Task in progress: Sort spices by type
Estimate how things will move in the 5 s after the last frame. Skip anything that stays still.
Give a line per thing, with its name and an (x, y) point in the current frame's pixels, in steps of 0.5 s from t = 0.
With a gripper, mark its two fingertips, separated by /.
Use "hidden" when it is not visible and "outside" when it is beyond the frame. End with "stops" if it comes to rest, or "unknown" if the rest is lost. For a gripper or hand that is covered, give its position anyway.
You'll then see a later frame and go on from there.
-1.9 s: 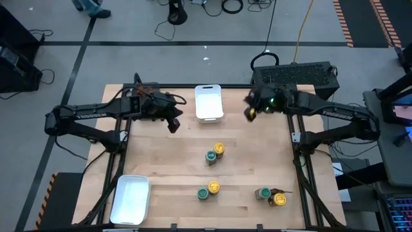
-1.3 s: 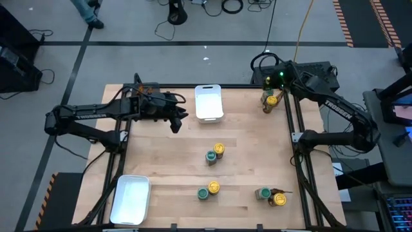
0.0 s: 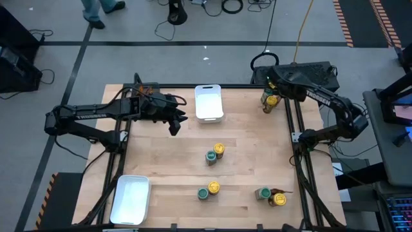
orange spice packet: (278, 99) (278, 99) (278, 98) (278, 98) (267, 98) (239, 99) (212, 101) (192, 115) (185, 131) (185, 135) (187, 137)
robot's left gripper: (186, 114)/(188, 118) (186, 113)/(188, 118) (186, 113)/(188, 118) (186, 113)/(188, 118) (186, 111)/(188, 115) (186, 108)/(189, 113) (179, 112)/(181, 116) (170, 109)/(172, 113) stops
robot's right gripper: (280, 91)/(287, 93) (276, 94)/(283, 97) (278, 94)/(281, 95) (280, 93)/(280, 93) (282, 80)/(282, 80) (264, 70)/(264, 70) (220, 86)/(220, 86) (189, 115)/(189, 115) (186, 131)/(186, 131) (186, 133)/(187, 130) (186, 131)/(188, 125)

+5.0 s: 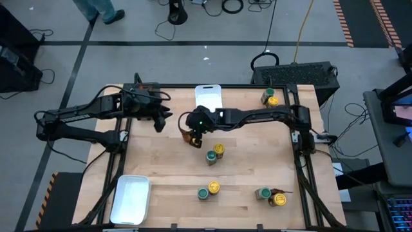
orange spice packet: (187, 137) (187, 137) (187, 137) (187, 137) (187, 137) (182, 124) (164, 108) (151, 103) stops
robot's left gripper: (170, 110)/(173, 114) (187, 128)/(187, 133) (190, 129)/(189, 134) (186, 131)/(185, 136) (185, 134)/(185, 137) (179, 128)/(179, 128) (158, 101)/(158, 101) (142, 101)/(142, 101) (138, 103)/(138, 103) stops
robot's right gripper: (186, 131)/(188, 125) (205, 123)/(207, 115) (215, 122)/(217, 114) (215, 122)/(218, 114) (217, 123)/(219, 115) (218, 123)/(220, 115) (218, 123)/(220, 115) (220, 124)/(221, 116) (223, 125)/(224, 117) stops

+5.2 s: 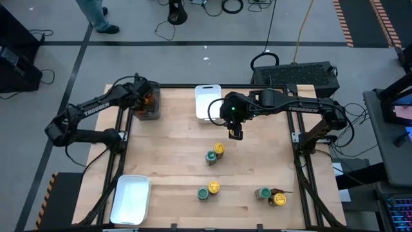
robot's left gripper: (140, 106)/(140, 106) (139, 107)/(142, 108) (136, 104)/(143, 105) (136, 93)/(143, 95) (167, 94)/(172, 98) (180, 114)/(183, 122) (184, 121)/(186, 129) (184, 121)/(186, 129) (186, 119)/(188, 127) (186, 119)/(188, 126) (187, 116)/(190, 124)
robot's right gripper: (225, 126)/(225, 117) (225, 126)/(225, 117) (225, 126)/(226, 117) (225, 124)/(226, 116) (236, 126)/(237, 118) (251, 156)/(256, 151) (282, 190)/(283, 181) (286, 198)/(285, 188) (289, 196)/(288, 186) (288, 197)/(287, 188) (288, 191)/(287, 189)

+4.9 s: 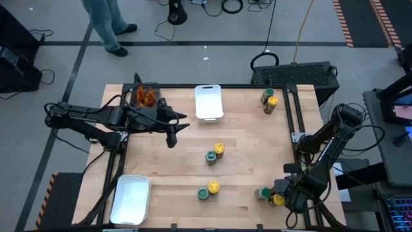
brown and orange spice packet with white label: (278, 192) (278, 189) (278, 190) (278, 191) (278, 191) (278, 186) (272, 172) (260, 150) (246, 140) (231, 131) (227, 128)
robot's left gripper: (188, 116)/(190, 124) (187, 115)/(190, 123) (187, 116)/(190, 123) (187, 116)/(190, 123) (187, 114)/(190, 122) (187, 114)/(190, 122) (186, 113)/(189, 121) (191, 118)/(192, 126) (203, 101)/(205, 109) (209, 104)/(210, 110) (207, 103)/(209, 109)
robot's right gripper: (288, 191)/(287, 188) (288, 184)/(288, 184) (288, 188)/(288, 186) (287, 193)/(285, 183) (284, 189)/(283, 181) (283, 185)/(283, 185) (282, 177)/(282, 177) (264, 150)/(264, 150) (241, 123)/(241, 123) (236, 111)/(236, 111) (235, 119)/(235, 118)

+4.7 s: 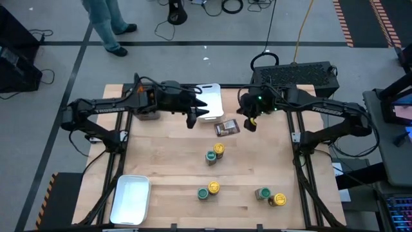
brown and orange spice packet with white label: (227, 128) (227, 128) (227, 128) (227, 127) (228, 125) (222, 122) (211, 117) stops
robot's left gripper: (208, 104)/(209, 111) (207, 103)/(209, 109) (207, 105)/(209, 110) (206, 105)/(208, 111) (206, 105)/(208, 111) (206, 107)/(208, 111) (212, 107)/(214, 106) (212, 110)/(215, 110) (213, 114)/(215, 114) stops
robot's right gripper: (237, 113)/(237, 113) (236, 123)/(236, 121) (234, 131)/(234, 123) (232, 133)/(233, 126) (235, 129)/(235, 128) (232, 121)/(232, 121) (219, 114)/(219, 114) (217, 118)/(217, 118) (217, 118)/(217, 118) (217, 118)/(217, 118) (218, 119)/(217, 113)

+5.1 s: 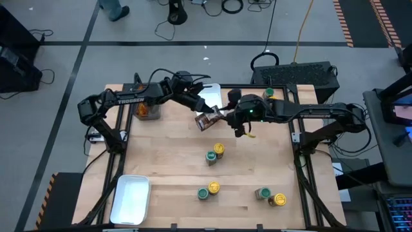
brown and orange spice packet with white label: (209, 119) (201, 97) (195, 92) (194, 86) (198, 86) (201, 86) (202, 87) (203, 90) (211, 88) (223, 79) (219, 84)
robot's left gripper: (213, 111)/(213, 111) (202, 89)/(202, 89) (196, 85)/(196, 86) (195, 79)/(195, 79) (197, 76)/(197, 77) (199, 78)/(199, 78) (202, 79)/(202, 79) (201, 82)/(202, 89) (189, 83)/(190, 92) (205, 85)/(209, 84) (207, 88)/(212, 85)
robot's right gripper: (221, 117)/(220, 110) (231, 112)/(231, 102) (211, 100)/(209, 92) (207, 94)/(206, 87) (207, 94)/(205, 87) (206, 91)/(206, 83) (205, 90)/(205, 88) (206, 89)/(206, 89) (209, 102)/(209, 102) (224, 80)/(224, 80) (221, 86)/(221, 86)

